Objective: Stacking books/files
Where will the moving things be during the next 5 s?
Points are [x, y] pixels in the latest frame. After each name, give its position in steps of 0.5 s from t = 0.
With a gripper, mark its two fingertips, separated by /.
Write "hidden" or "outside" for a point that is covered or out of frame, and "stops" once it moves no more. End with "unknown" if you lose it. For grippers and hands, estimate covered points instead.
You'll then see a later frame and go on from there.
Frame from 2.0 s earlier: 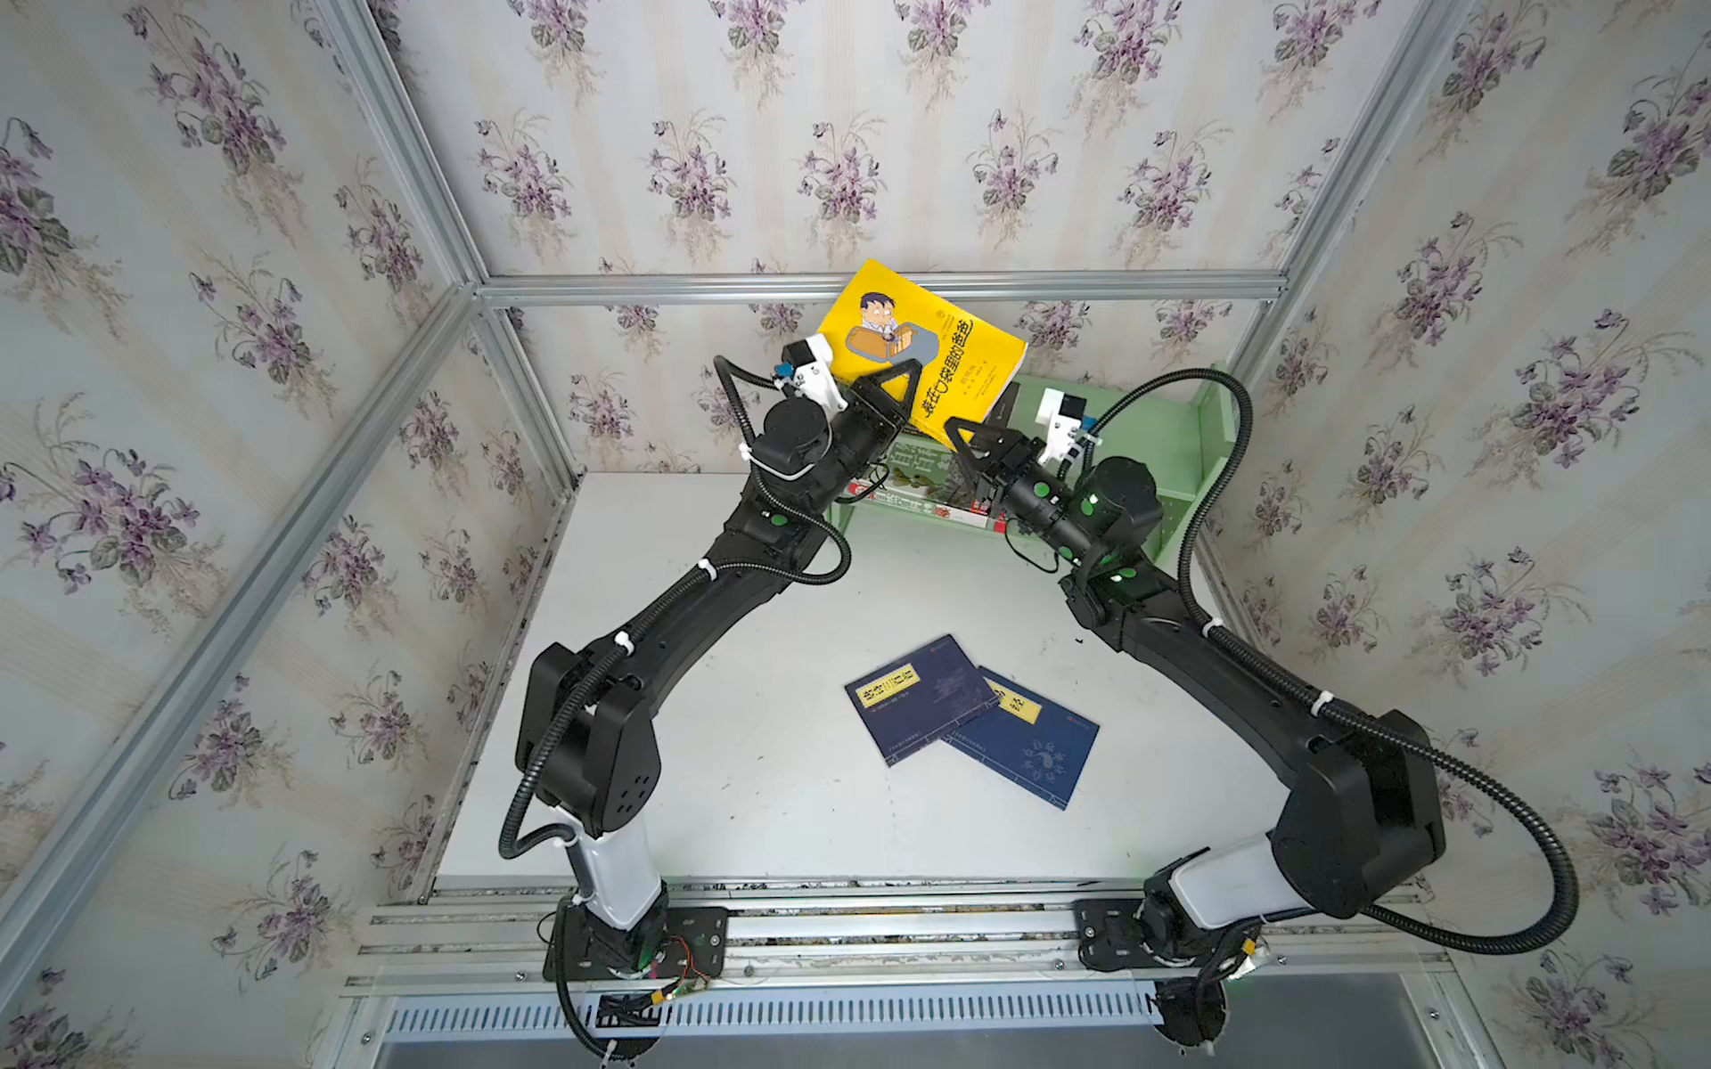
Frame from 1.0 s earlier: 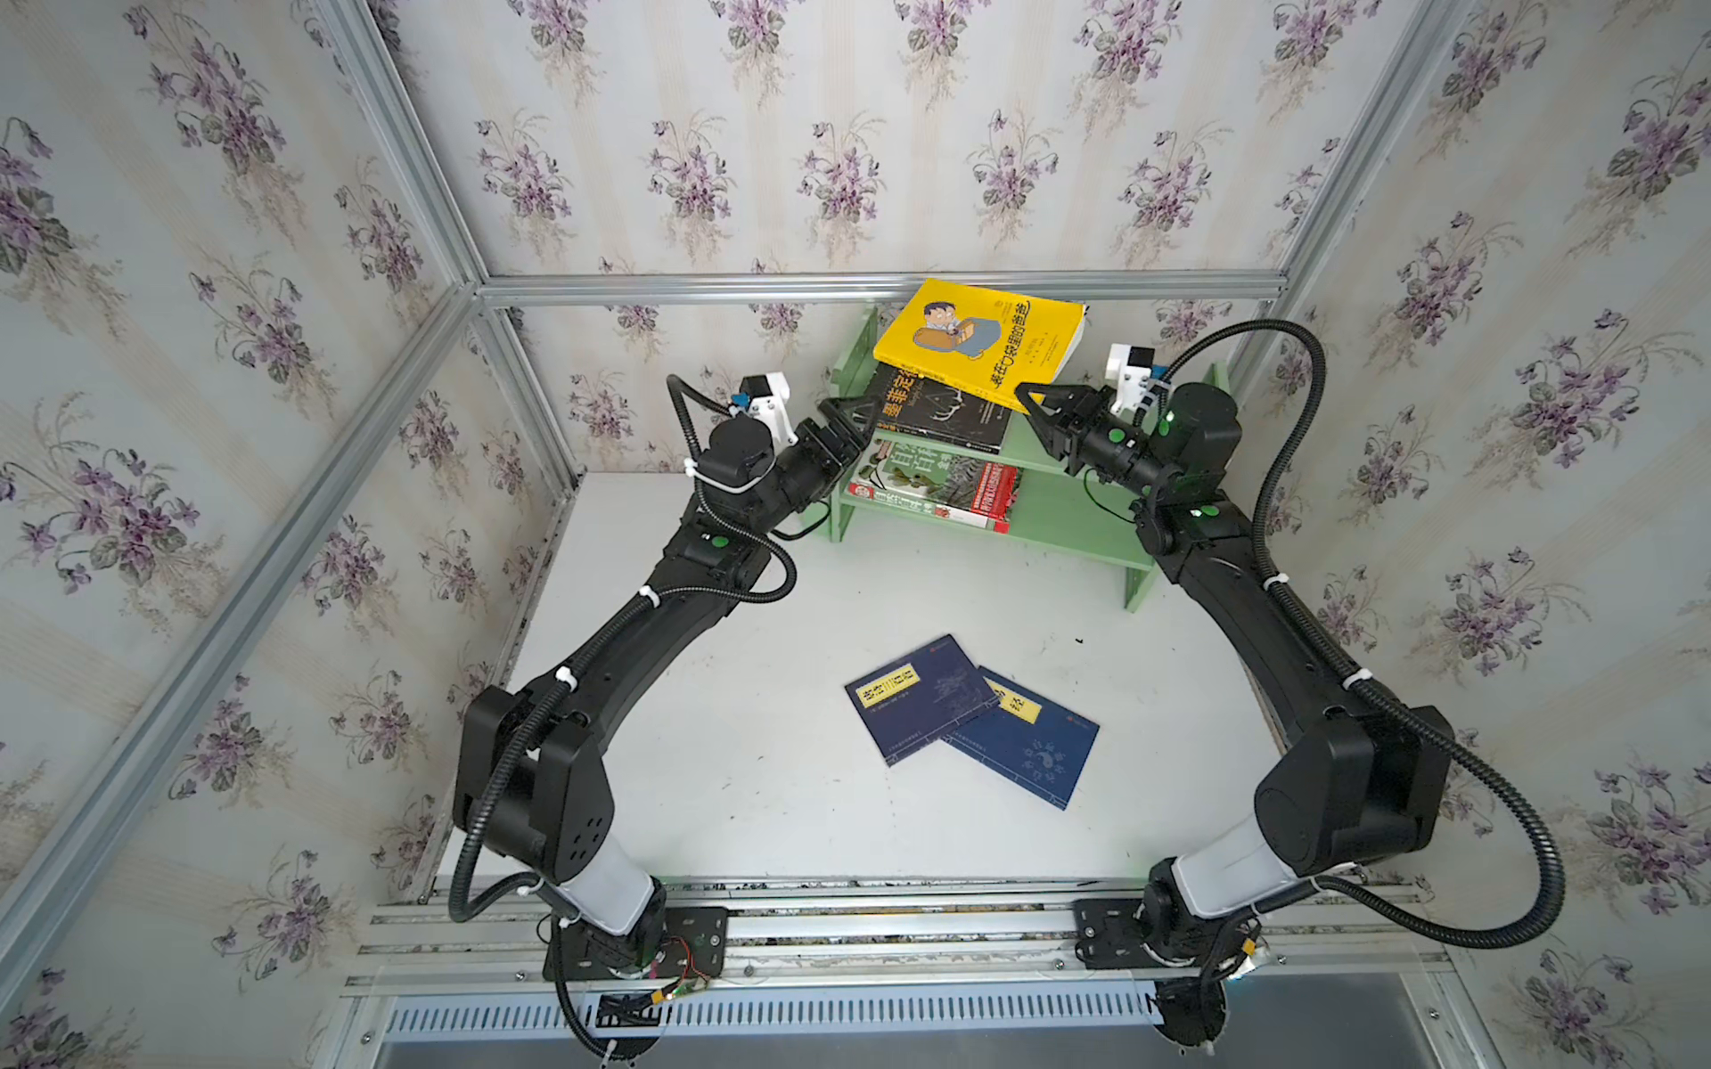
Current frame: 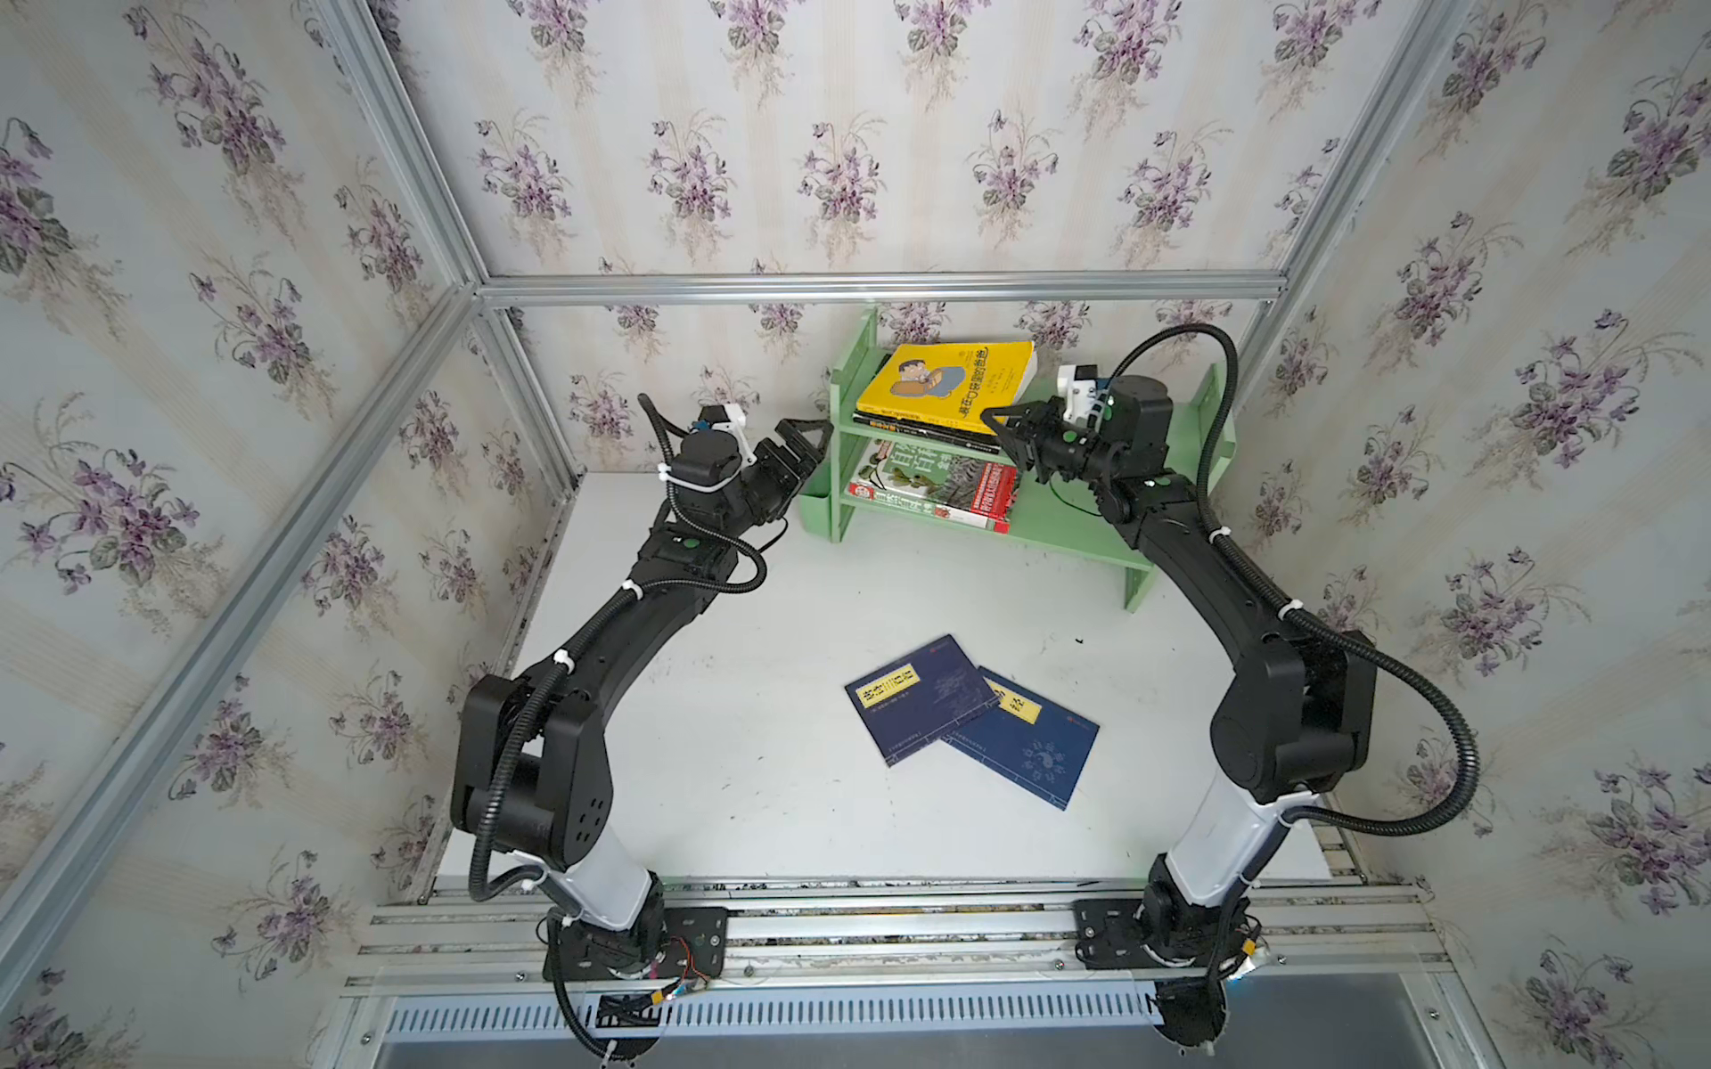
robot's left gripper: [800, 467]/[829, 425] [818, 449]/[845, 405] [836, 435]/[863, 391] [853, 448]/[878, 399] [856, 455]/[879, 406] [857, 455]/[880, 405] [857, 455]/[880, 405] [857, 455]/[880, 404] [858, 452]/[880, 400] [857, 431]/[883, 383] [830, 540]/[878, 517]
robot's right gripper: [985, 412]/[987, 420] [982, 415]/[984, 422] [979, 421]/[980, 428] [978, 424]/[980, 431] [983, 424]/[985, 432] [993, 421]/[999, 437] [996, 419]/[1004, 434] [997, 419]/[1003, 431] [1001, 409]/[1014, 428] [1008, 395]/[1034, 422] [1010, 489]/[1043, 513]

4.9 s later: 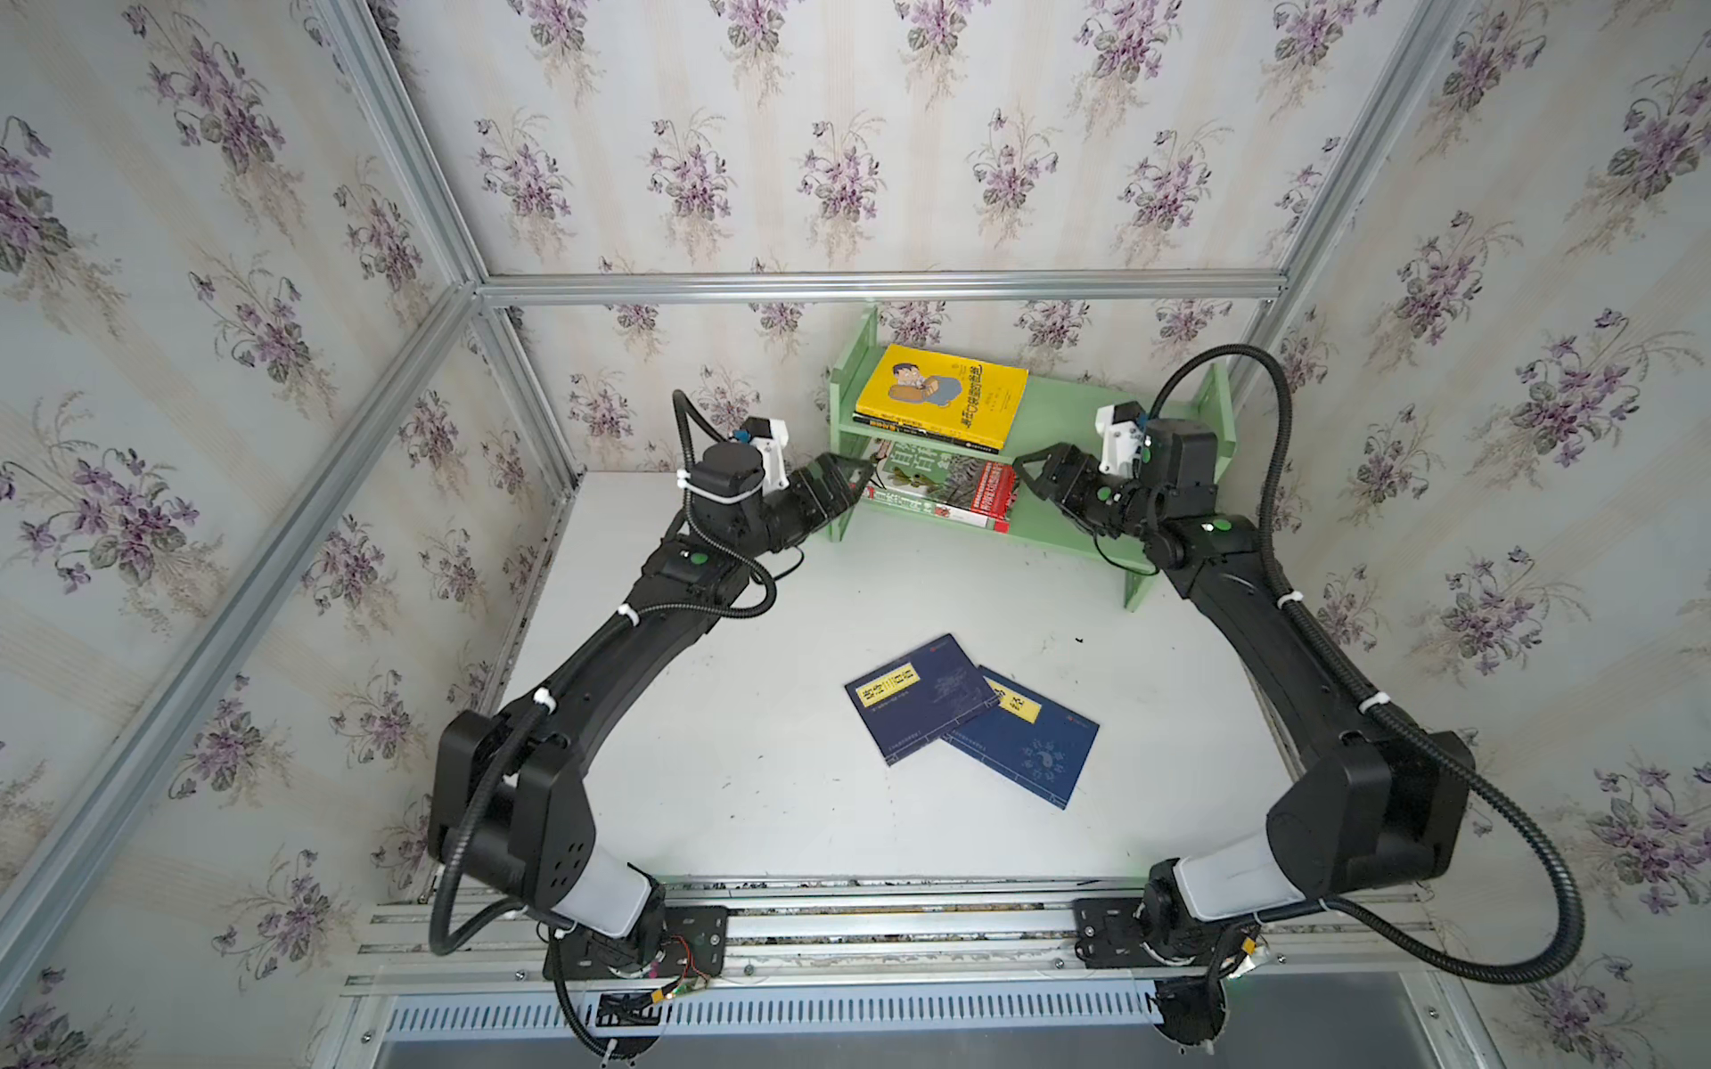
dark navy book with long yellow label: [920, 698] [920, 698] [920, 698] [917, 698] [926, 691] [935, 677] [959, 636] [990, 591] [1018, 468] [1001, 402] [969, 386]
robot's left gripper: [832, 501]/[873, 470] [838, 676]/[895, 685] [853, 716]/[909, 726] [861, 723]/[916, 730] [867, 713]/[918, 719] [851, 702]/[903, 706] [834, 659]/[884, 652] [843, 596]/[883, 576] [853, 553]/[885, 526] [886, 453]/[899, 411] [907, 404]/[910, 379]
robot's right gripper: [1014, 465]/[1046, 490] [952, 620]/[998, 621] [956, 688]/[997, 689] [955, 698]/[991, 706] [962, 686]/[976, 701] [972, 674]/[975, 678] [991, 641]/[993, 645] [1035, 608]/[1035, 613] [1082, 486]/[1081, 491] [1031, 417]/[1031, 422] [1009, 402]/[1009, 408]

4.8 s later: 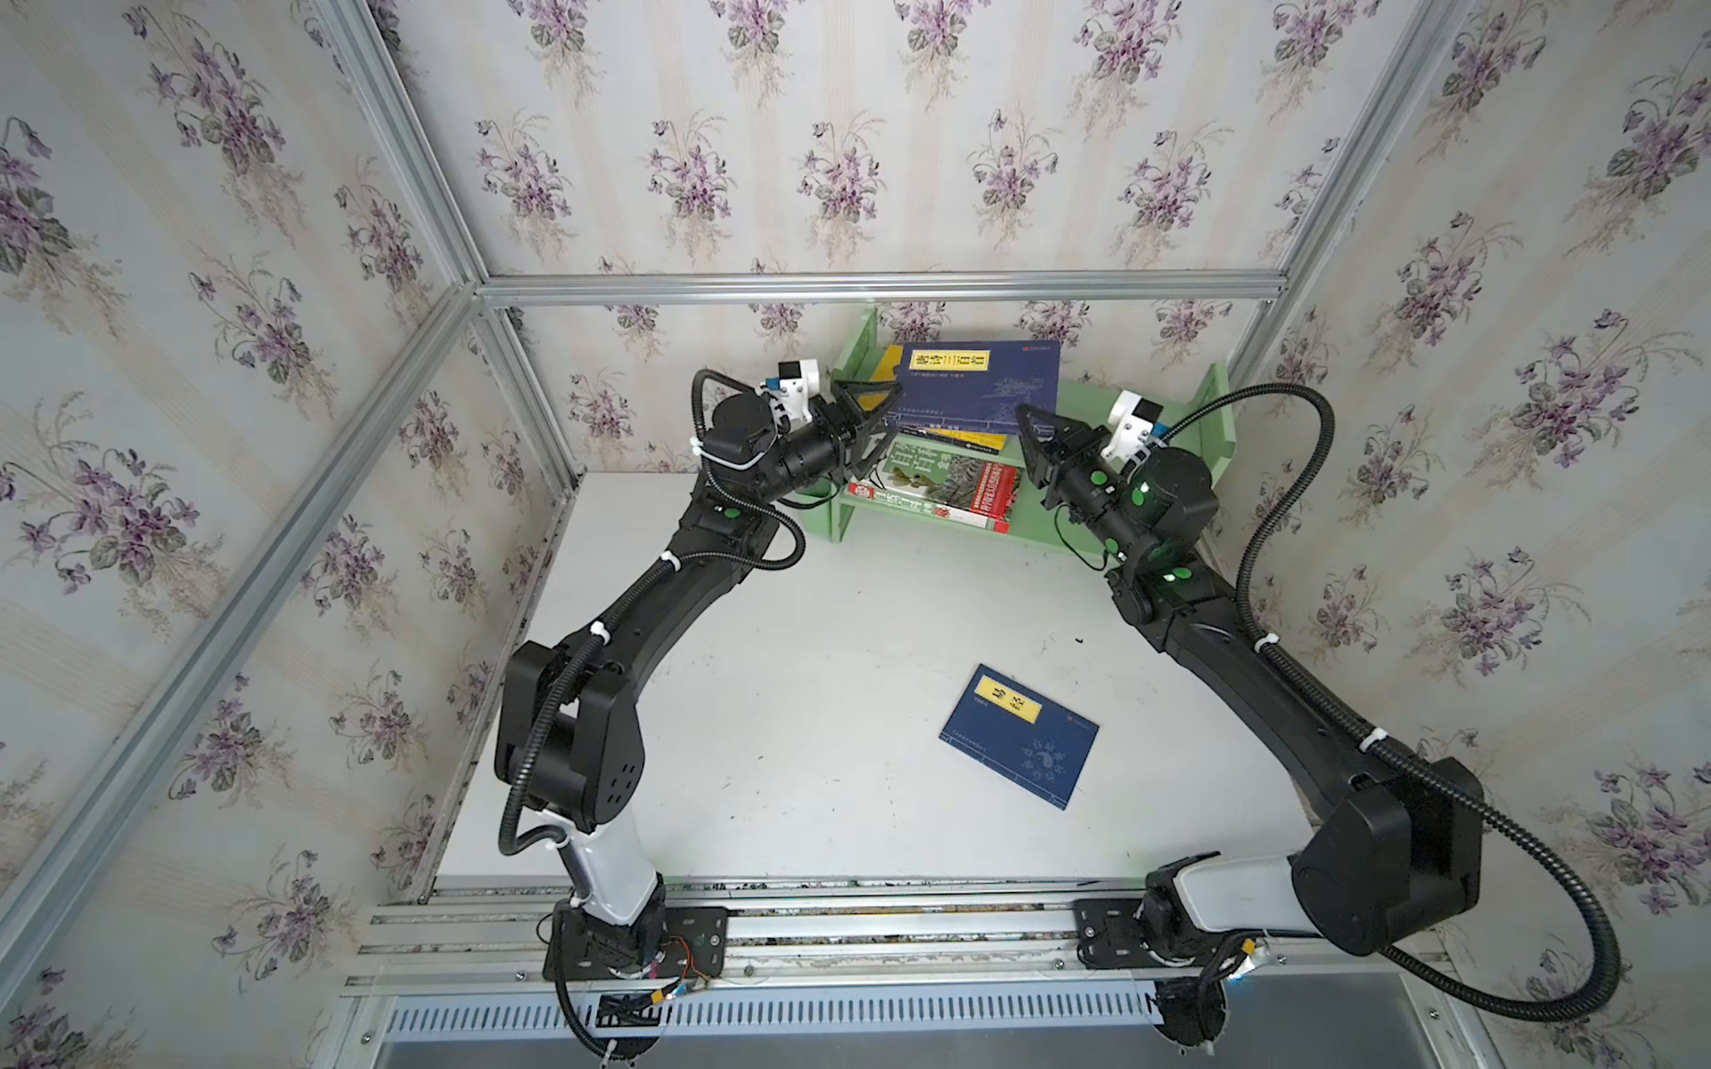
dark navy book with long yellow label: [973, 388] [963, 384] [953, 381] [949, 377] [949, 374] [950, 368] [954, 351] [953, 342] [941, 358] [934, 377] [936, 378]
robot's left gripper: [896, 425]/[902, 387] [912, 394]/[913, 388] [898, 383]/[899, 378] [900, 392]/[900, 388] [898, 382]/[898, 377] [905, 380]/[905, 375] [905, 378]/[907, 361] [822, 425]/[843, 377] [805, 450]/[834, 403] [828, 445]/[857, 400] [846, 436]/[871, 387]
robot's right gripper: [1017, 408]/[1016, 413] [1002, 405]/[1001, 411] [1024, 410]/[1018, 438] [1022, 414]/[1013, 439] [1046, 411]/[1036, 440] [1013, 412]/[1010, 427] [1002, 407]/[1001, 411] [1005, 370]/[1005, 374] [975, 386]/[977, 390] [975, 400]/[977, 404] [976, 405]/[978, 409]

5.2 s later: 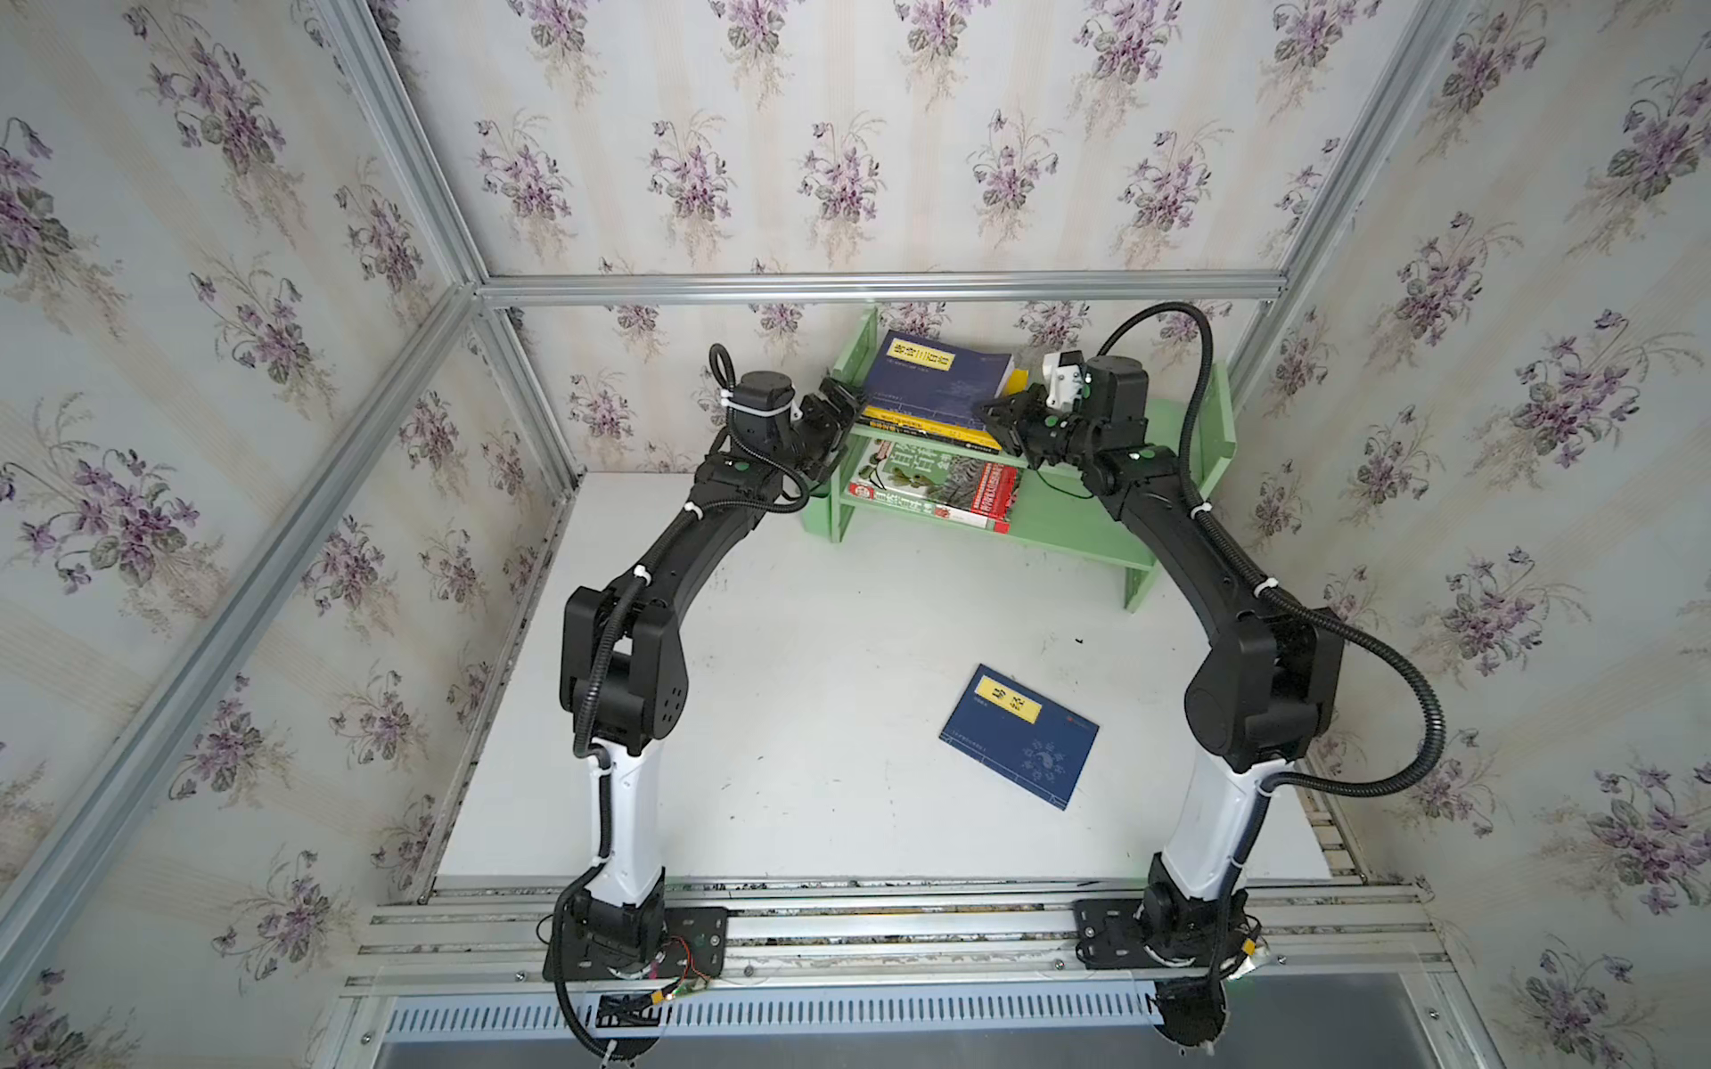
blue book with short yellow label: [1019, 735] [1019, 735] [1019, 735] [1019, 735] [1019, 735] [1019, 735] [1019, 735] [1019, 735] [1009, 729] [960, 701] [937, 680]
robot's left gripper: [847, 443]/[871, 392] [849, 443]/[873, 392] [855, 448]/[876, 396] [856, 449]/[877, 397] [857, 448]/[877, 396] [855, 431]/[875, 377] [870, 510]/[910, 485] [892, 632]/[944, 631] [889, 639]/[942, 636] [861, 634]/[911, 623] [831, 660]/[879, 632]
robot's right gripper: [977, 408]/[979, 412] [977, 413]/[979, 418] [974, 412]/[976, 416] [991, 398]/[998, 412] [995, 399]/[1003, 413] [1009, 372]/[1022, 391] [1056, 528]/[1088, 553] [1085, 731]/[1128, 771] [1071, 743]/[1100, 785] [984, 729]/[1013, 763] [984, 666]/[1018, 697]

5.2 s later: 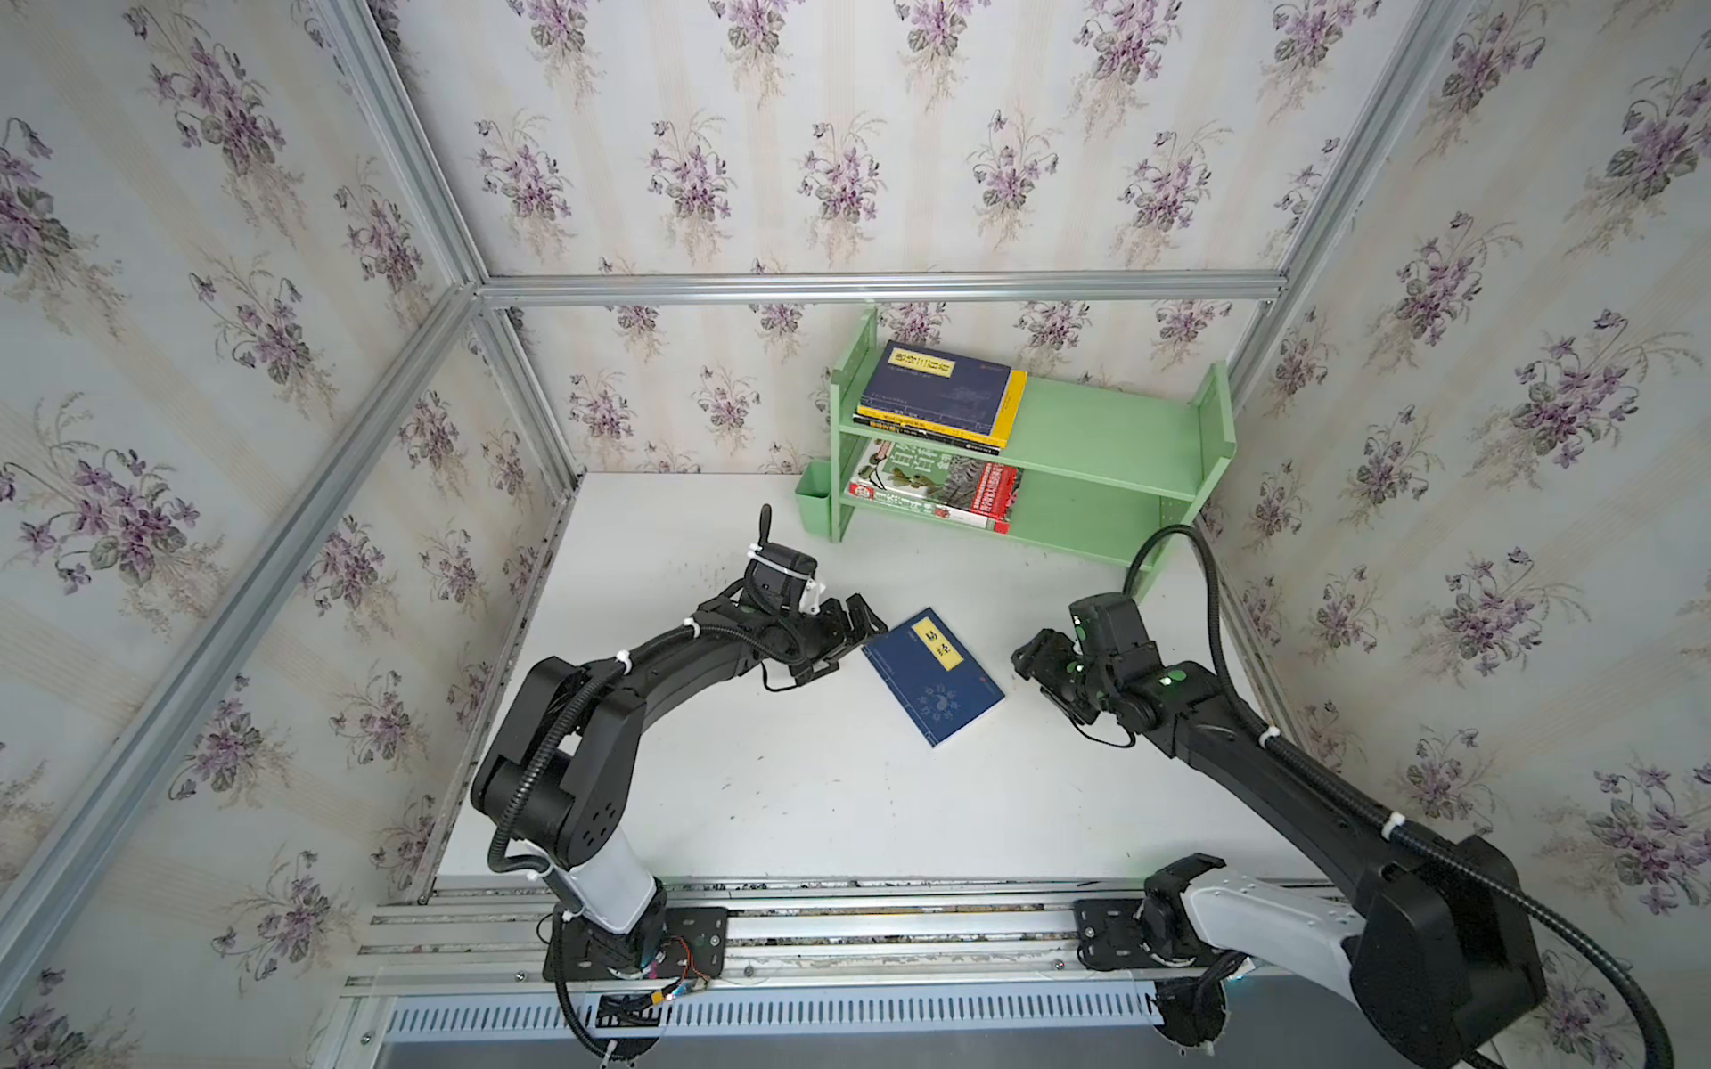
blue book with short yellow label: [933, 673] [933, 673] [931, 669] [929, 658] [930, 652] [930, 644] [932, 631] [943, 579] [966, 471] [966, 365] [970, 349]
robot's left gripper: [840, 665]/[887, 632] [874, 693]/[917, 651] [890, 681]/[929, 639] [907, 649]/[933, 612] [906, 645]/[919, 629] [909, 636]/[923, 620] [914, 634]/[919, 629] [904, 591]/[910, 588] [913, 489]/[919, 489] [932, 354]/[936, 350] [933, 350]/[935, 344]
robot's right gripper: [1012, 655]/[1045, 684] [958, 650]/[985, 661] [951, 668]/[963, 671] [926, 657]/[934, 660] [928, 654]/[938, 656] [943, 664]/[958, 669] [942, 665]/[958, 670] [970, 584]/[1001, 598] [1051, 467]/[1081, 497] [1044, 443]/[1051, 473] [993, 411]/[996, 439]

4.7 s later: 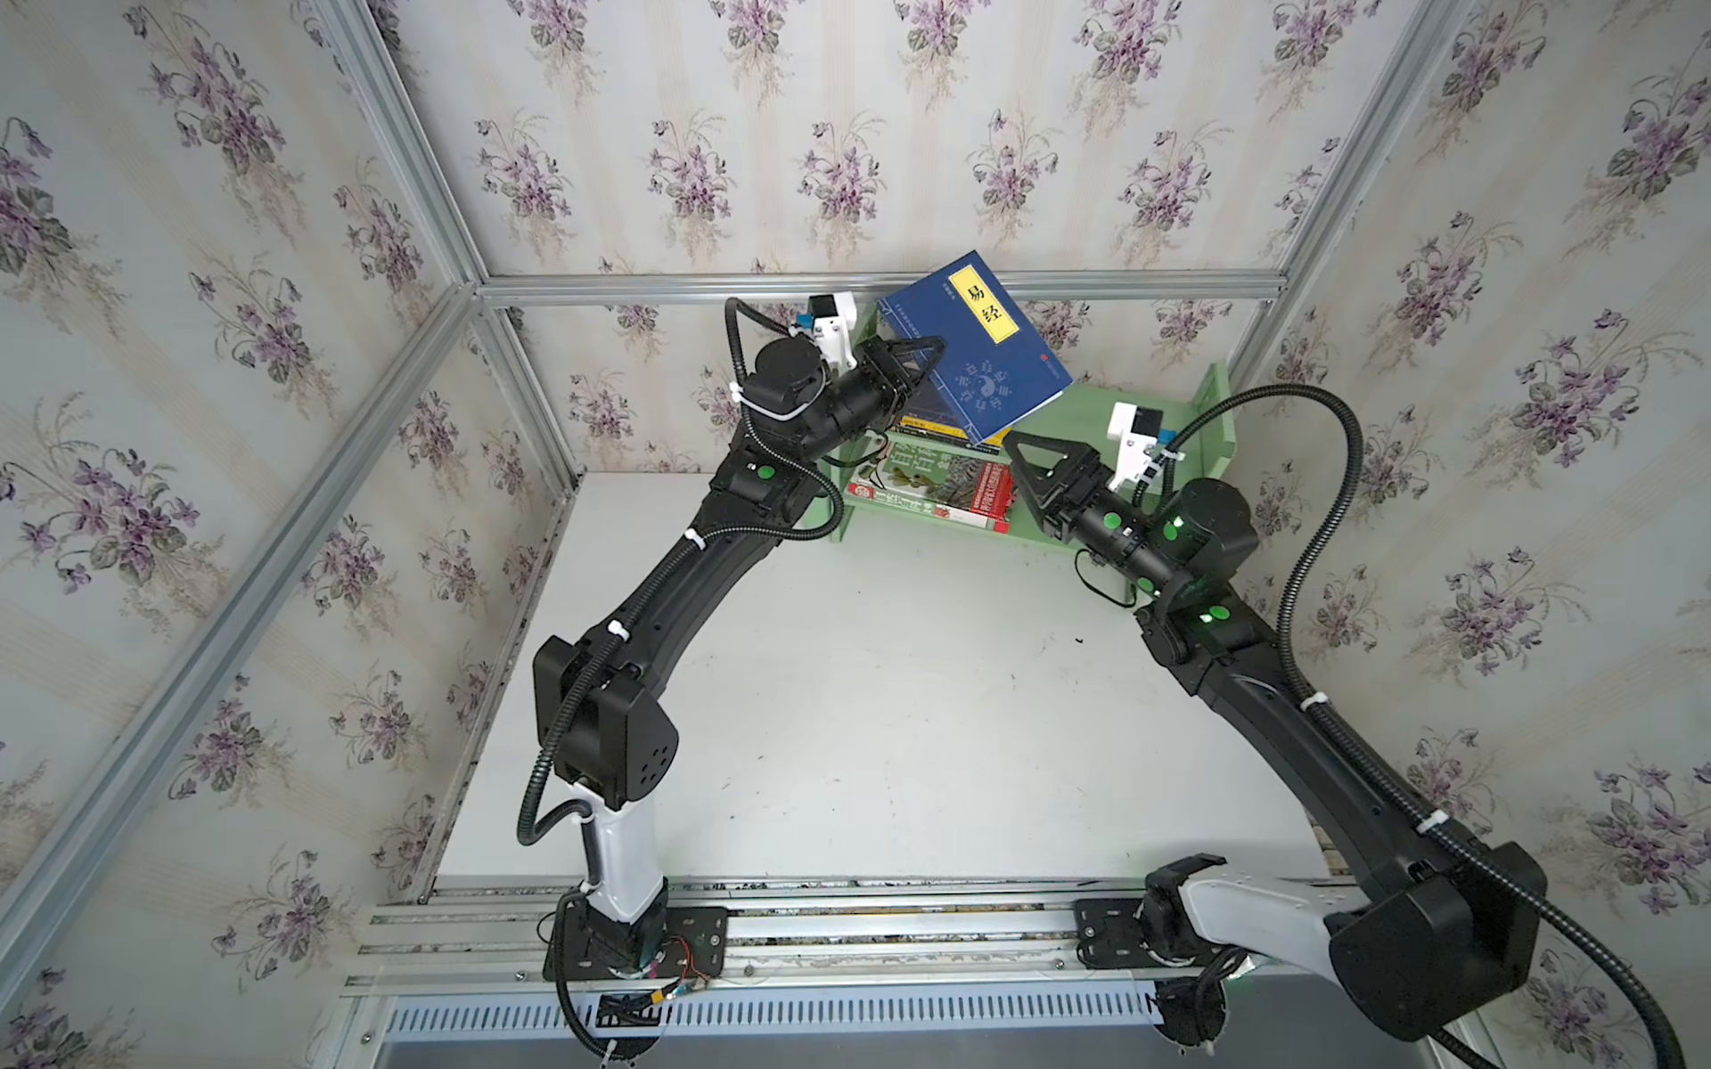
blue book with short yellow label: [973, 347] [968, 350] [977, 337] [980, 332] [1005, 343] [1012, 358] [981, 365] [966, 359] [964, 349] [956, 348] [945, 366]
robot's left gripper: [938, 346]/[941, 341] [931, 350]/[933, 345] [920, 351]/[924, 333] [906, 376]/[917, 340] [905, 388]/[915, 355] [924, 366]/[931, 337] [924, 354]/[925, 349] [912, 346]/[914, 341] [904, 349]/[907, 337] [825, 391]/[842, 345] [808, 427]/[834, 381]
robot's right gripper: [1008, 437]/[1013, 464] [974, 400]/[975, 418] [968, 385]/[968, 390] [994, 380]/[992, 384] [1042, 384]/[1041, 389] [1032, 403]/[1031, 408] [1020, 412]/[1017, 429] [1004, 423]/[999, 446] [997, 397]/[996, 402] [993, 376]/[993, 382] [981, 387]/[982, 392]

